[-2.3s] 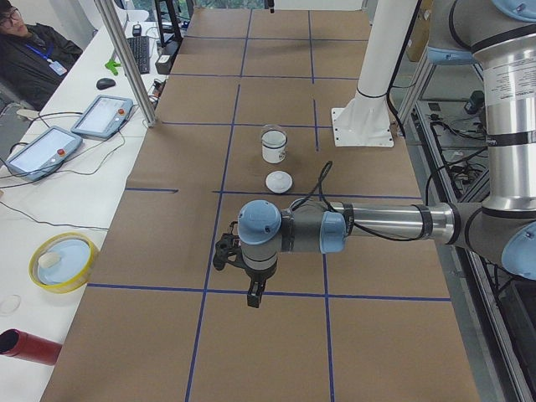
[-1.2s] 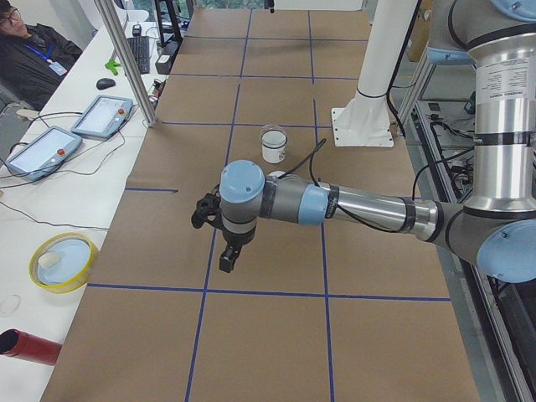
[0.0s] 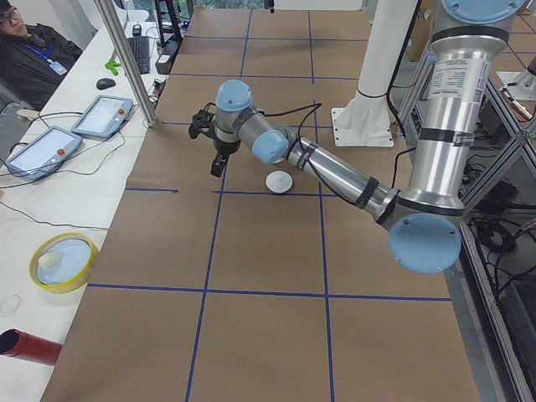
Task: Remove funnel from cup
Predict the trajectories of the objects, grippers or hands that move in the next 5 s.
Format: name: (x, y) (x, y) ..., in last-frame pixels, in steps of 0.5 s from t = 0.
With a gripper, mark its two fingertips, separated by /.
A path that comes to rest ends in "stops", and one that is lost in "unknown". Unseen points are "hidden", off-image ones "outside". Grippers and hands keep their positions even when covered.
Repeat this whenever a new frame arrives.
clear glass funnel: hidden hidden (273, 137) (272, 137) (271, 137) (270, 120) (261, 112) (234, 125) (208, 138) (196, 145) (196, 146)
black robot gripper: (214, 177)/(219, 173) (238, 158)/(241, 155) (261, 139)/(263, 136) (271, 130)/(272, 127) (270, 128)/(271, 126) (267, 111)/(269, 109) (257, 102)/(259, 99) (229, 114)/(230, 112) (200, 127)/(202, 125) (190, 134)/(192, 132) (194, 137)/(197, 134)

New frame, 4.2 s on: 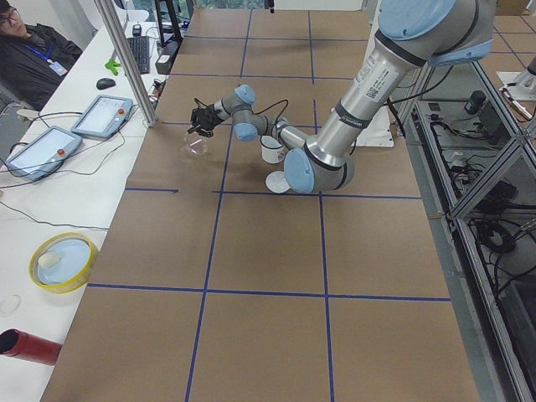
white round lid: (279, 182) (279, 182) (279, 182) (279, 182) (279, 182) (279, 182) (279, 182) (279, 182) (279, 180) (279, 177) (277, 165)
black robot gripper: (188, 132)/(189, 131) (192, 135)/(194, 133) (196, 138)/(199, 135) (219, 150)/(222, 148) (246, 164)/(249, 162) (264, 176)/(267, 174) (270, 184)/(272, 182) (273, 184)/(276, 182) (276, 181)/(278, 179) (278, 178)/(280, 176) (277, 165)/(279, 163)

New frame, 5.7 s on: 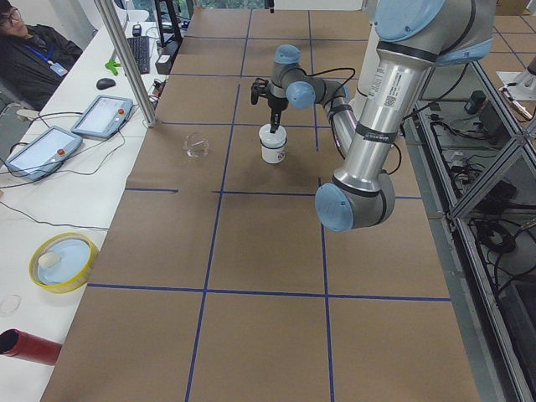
black robot gripper: (272, 133)/(274, 131) (268, 134)/(270, 132) (270, 135)/(272, 133) (273, 135)/(275, 134) (274, 136)/(276, 134) (274, 137)/(275, 135) (273, 138)/(275, 136) (261, 153)/(261, 150) (235, 182)/(231, 177) (225, 220)/(222, 215) (227, 264)/(228, 261)

